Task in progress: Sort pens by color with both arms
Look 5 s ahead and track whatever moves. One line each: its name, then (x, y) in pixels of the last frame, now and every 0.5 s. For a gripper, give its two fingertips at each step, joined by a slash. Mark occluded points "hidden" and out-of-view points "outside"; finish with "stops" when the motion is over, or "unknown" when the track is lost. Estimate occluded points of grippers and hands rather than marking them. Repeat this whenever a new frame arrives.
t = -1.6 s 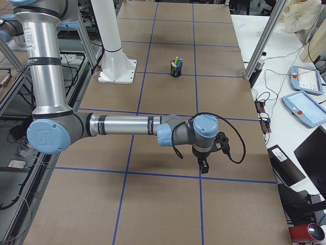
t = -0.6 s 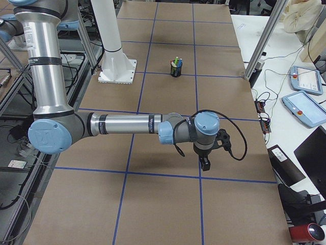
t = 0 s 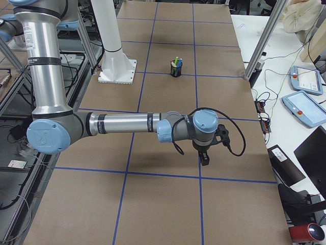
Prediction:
robot's right gripper: (197, 144)/(202, 161) (204, 118)/(210, 133) (207, 90)/(214, 102) (202, 69)/(208, 79) (190, 54)/(197, 63) (184, 49)/(190, 57) (186, 51)/(192, 58) (185, 52)/(193, 59) (182, 53)/(190, 60) (180, 56)/(189, 63) (181, 58)/(188, 63)

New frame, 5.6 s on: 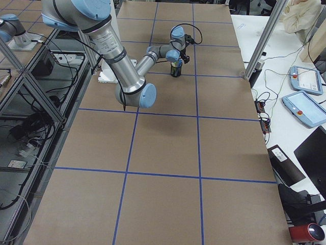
robot's right gripper: (179, 58)/(185, 63) (178, 58)/(185, 63) (179, 59)/(184, 63) (179, 59)/(184, 63) (179, 59)/(183, 62) (179, 58)/(183, 61) (180, 59)/(183, 62) (180, 59)/(183, 62) (181, 60)/(182, 61) (181, 57)/(183, 59) (185, 54)/(186, 56)

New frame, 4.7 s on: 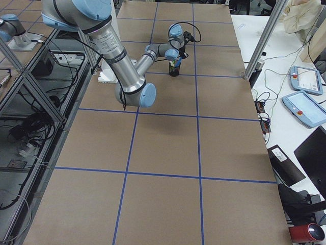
blue marker: (177, 64) (180, 59) (185, 58) (188, 63) (189, 70) (189, 78) (187, 80) (185, 83) (185, 86) stops
robot's left gripper: outside outside outside outside outside (197, 6)/(199, 9) (193, 19)/(196, 22) (189, 27)/(192, 31) (184, 35)/(187, 39) (175, 42)/(179, 47) (171, 44)/(177, 50)
robot's right gripper: (182, 57)/(184, 58) (185, 52)/(187, 54) (190, 51)/(192, 52) (197, 59)/(198, 61) (199, 70)/(200, 72) (198, 76)/(198, 78) (194, 79)/(194, 81) (192, 80)/(193, 83) (201, 73)/(202, 82) (209, 69)/(211, 79) (209, 68)/(212, 78)

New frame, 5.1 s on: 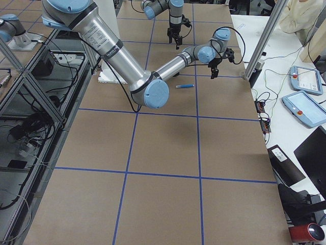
robot's left gripper: (171, 44)/(178, 50) (174, 49)/(178, 56) (173, 51)/(175, 58) (171, 54)/(174, 61) (170, 56)/(173, 62) (170, 57)/(172, 62) (170, 57)/(172, 62) stops

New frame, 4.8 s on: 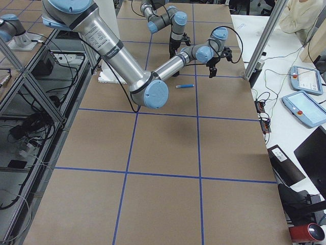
white marker with red cap: hidden hidden hidden (173, 60) hidden hidden (200, 70) (194, 74) (186, 79) (180, 83) (181, 81)
robot's left gripper: (171, 60)/(172, 62) (171, 60)/(171, 61) (170, 58)/(170, 59) (172, 50)/(172, 51) (183, 46)/(184, 47) (195, 57)/(196, 58) (196, 63)/(197, 64) (194, 65)/(195, 66) (193, 65)/(194, 68) (195, 59)/(197, 63) (195, 38)/(196, 41)
robot's right gripper: (207, 67)/(210, 77) (207, 67)/(210, 77) (207, 67)/(210, 77) (207, 67)/(210, 77) (207, 66)/(210, 77) (207, 67)/(210, 78) (207, 67)/(210, 79) (207, 67)/(210, 79) (207, 67)/(210, 78) (208, 64)/(211, 76) (207, 57)/(209, 67)

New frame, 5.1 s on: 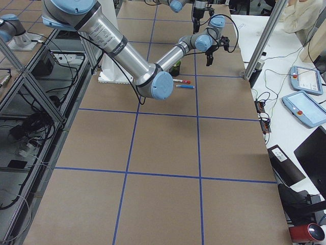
robot's left gripper: (195, 35)/(195, 38) (191, 26)/(190, 29) (190, 22)/(189, 26) stops
robot's right gripper: (207, 56)/(208, 66) (201, 49)/(203, 58) (195, 44)/(200, 53) (189, 45)/(196, 52) (181, 50)/(188, 56) (179, 53)/(185, 59) (179, 54)/(184, 61) (180, 55)/(184, 61) (180, 57)/(183, 61) stops

